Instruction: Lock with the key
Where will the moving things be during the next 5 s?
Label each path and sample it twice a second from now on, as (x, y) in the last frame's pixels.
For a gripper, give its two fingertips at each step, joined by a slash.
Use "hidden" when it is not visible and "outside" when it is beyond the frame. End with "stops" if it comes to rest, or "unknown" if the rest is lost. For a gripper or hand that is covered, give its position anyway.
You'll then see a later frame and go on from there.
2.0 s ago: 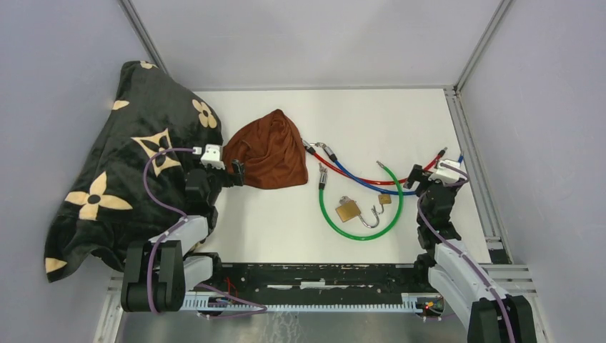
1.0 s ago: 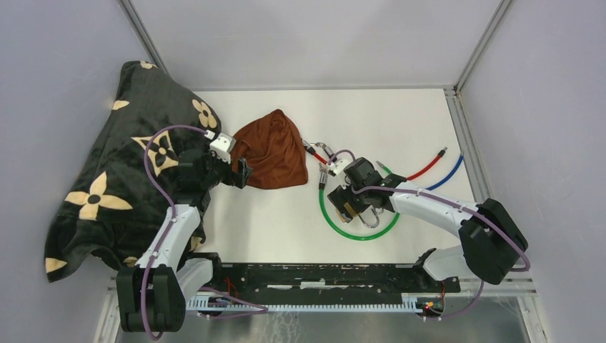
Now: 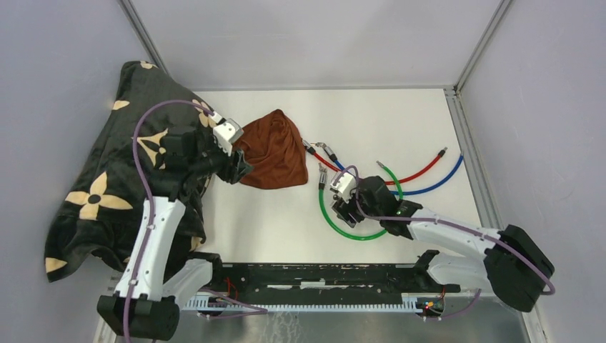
large brass padlock: hidden (329, 205) (319, 213) (312, 213) (304, 208) (301, 205) (301, 205) (300, 205) (299, 205) (310, 196) hidden
robot's left gripper: (244, 158)/(254, 168) (305, 194)/(317, 205) (313, 201)/(320, 206) (314, 203)/(315, 204) (302, 203)/(303, 204) (296, 203)/(297, 206) (292, 201)/(292, 204) (293, 202)/(294, 205) (294, 203)/(294, 206) (279, 180)/(294, 189) (288, 190)/(302, 187)
robot's right gripper: (339, 213)/(349, 198) (323, 209)/(331, 190) (314, 216)/(319, 195) (311, 220)/(317, 190) (315, 209)/(319, 184) (307, 208)/(307, 203) (313, 227)/(312, 195) (310, 219)/(312, 188) (308, 206)/(308, 205) (321, 207)/(322, 207) (309, 203)/(309, 202)

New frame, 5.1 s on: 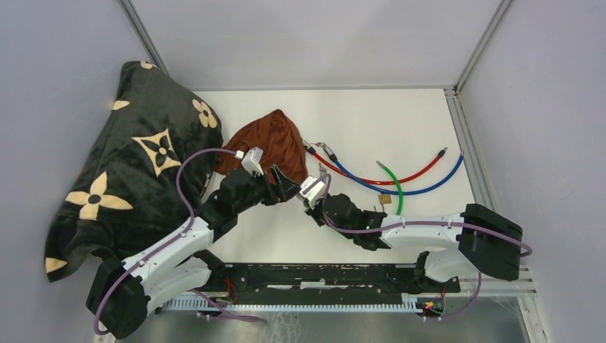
large brass padlock: hidden (289, 176) (286, 192) (285, 201) (286, 209) (287, 215) (307, 195) (308, 190) (302, 197) (297, 204) (294, 207)
bunch of silver padlock keys: hidden (281, 169) (284, 183) hidden hidden hidden (293, 200) (287, 193) (297, 198) (307, 202) hidden
robot's left gripper: (288, 190)/(302, 187) (296, 186)/(297, 185) (287, 201)/(289, 202) (286, 222)/(287, 224) (286, 224)/(286, 226) (287, 217)/(288, 229) (284, 188)/(292, 211) (287, 185)/(295, 204) (294, 201)/(294, 201) (282, 212)/(282, 212) (280, 216)/(280, 216)
robot's right gripper: (306, 201)/(306, 201) (297, 198)/(298, 198) (296, 221)/(306, 193) (307, 223)/(307, 198) (292, 225)/(291, 209) (291, 219)/(291, 214) (308, 199)/(309, 194) (307, 194)/(308, 188) (307, 204)/(309, 188) (313, 221)/(315, 190) (299, 219)/(298, 199)

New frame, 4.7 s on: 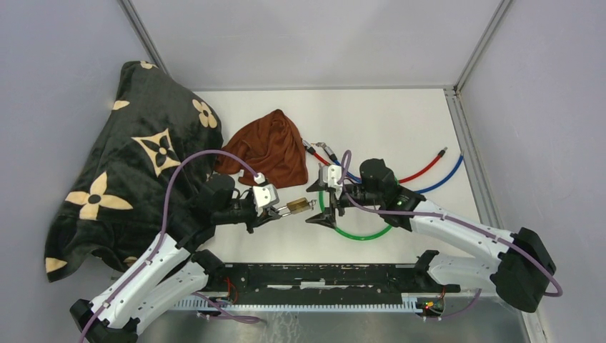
large brass padlock: (294, 207) (293, 208) (295, 207) (299, 203) (302, 198) (304, 192) (305, 187) (306, 183) (304, 178) (300, 172) (302, 173)
robot's left gripper: (280, 215)/(280, 215) (281, 216)/(281, 216) (283, 217)/(283, 217) (285, 212)/(286, 216) (286, 198)/(288, 205) (290, 198)/(290, 198) (292, 190)/(292, 190) (296, 187)/(296, 187) (296, 181)/(296, 181) (293, 175)/(293, 175) (292, 175)/(292, 175)
robot's right gripper: (306, 219)/(306, 191) (296, 214)/(295, 202) (295, 216)/(294, 204) (296, 213)/(296, 207) (299, 204)/(298, 198) (299, 202)/(298, 197) (298, 197)/(298, 191) (298, 192)/(298, 186) (294, 187)/(295, 181) (290, 181)/(291, 176) (291, 180)/(291, 175)

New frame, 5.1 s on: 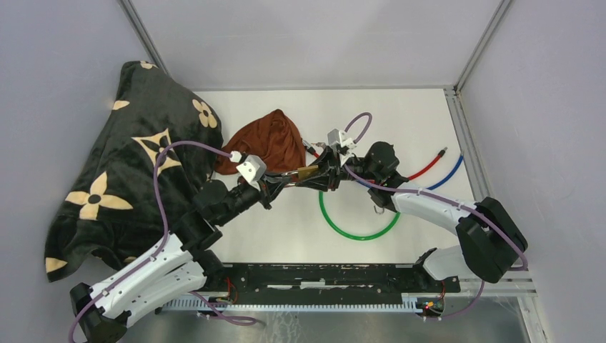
large brass padlock: (303, 173) (304, 176) (300, 172) (298, 168) (294, 164) (291, 162) (288, 170) (290, 186) (291, 196) (293, 199) (295, 201)
robot's left gripper: (295, 179)/(295, 179) (297, 185)/(297, 185) (294, 181)/(294, 181) (293, 176)/(293, 176) (290, 171)/(290, 171) (287, 166)/(287, 166) (282, 173)/(282, 173) (283, 191)/(283, 191) (282, 195)/(286, 205) stops
robot's right gripper: (294, 183)/(294, 177) (294, 187)/(293, 181) (291, 182)/(290, 176) (289, 179)/(289, 173) (285, 176)/(285, 169) (282, 173)/(282, 166) (280, 179)/(280, 172) (283, 194)/(282, 188) (287, 202)/(287, 195) (290, 204)/(290, 198) (291, 209)/(290, 202)

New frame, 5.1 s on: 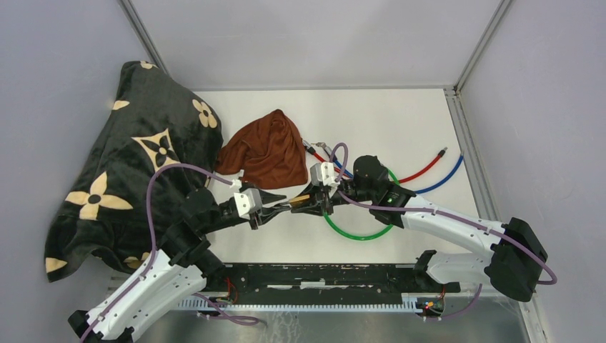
large brass padlock: (295, 201) (294, 204) (291, 208) (291, 209) (291, 209) (287, 211) (274, 202) (270, 217) stops
bunch of silver padlock keys: hidden (311, 201) (309, 206) (309, 207) (309, 208) (321, 199) (320, 200) (306, 218) (296, 239) stops
robot's left gripper: (288, 198)/(290, 205) (286, 208)/(286, 208) (283, 212)/(283, 212) (283, 213)/(283, 213) (284, 214)/(284, 214) (279, 215)/(279, 215) (261, 205)/(261, 205) (263, 213)/(263, 231) (261, 189)/(273, 207) (246, 181)/(261, 184) (244, 180)/(257, 179)
robot's right gripper: (291, 209)/(290, 202) (300, 216)/(297, 183) (313, 211)/(313, 190) (310, 206)/(310, 198) (309, 203)/(309, 203) (325, 196)/(325, 196) (326, 195)/(326, 195) (307, 219)/(307, 219) (293, 231)/(295, 227) (319, 219)/(332, 204) (335, 230)/(335, 229)

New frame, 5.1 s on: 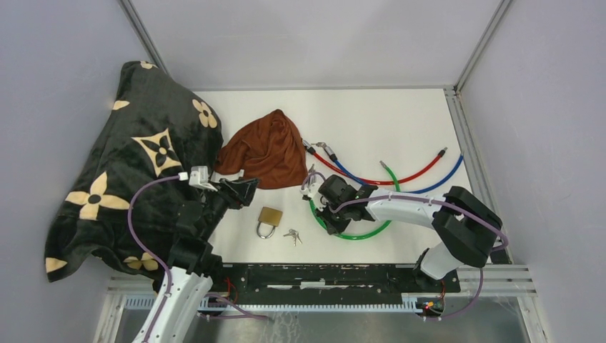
green cable lock: (354, 205) (344, 201) (342, 199) (333, 178) (321, 161) (318, 170) (313, 165) (306, 159) (307, 162) stops
robot's left gripper: (245, 179)/(257, 178) (293, 196)/(296, 217) (317, 205)/(312, 218) (321, 187)/(321, 188) (305, 178)/(306, 180) (299, 183)/(299, 185) (298, 180)/(299, 181) (288, 177)/(290, 179) (284, 187)/(290, 192) (280, 188)/(290, 195) (282, 188)/(282, 188)
robot's right gripper: (330, 231)/(331, 229) (322, 225)/(323, 224) (323, 223)/(324, 222) (333, 196)/(346, 172) (346, 156)/(368, 132) (341, 164)/(361, 145) (336, 163)/(348, 152) (337, 146)/(339, 145) (341, 151)/(343, 150) (339, 152)/(341, 150) (329, 152)/(330, 150)

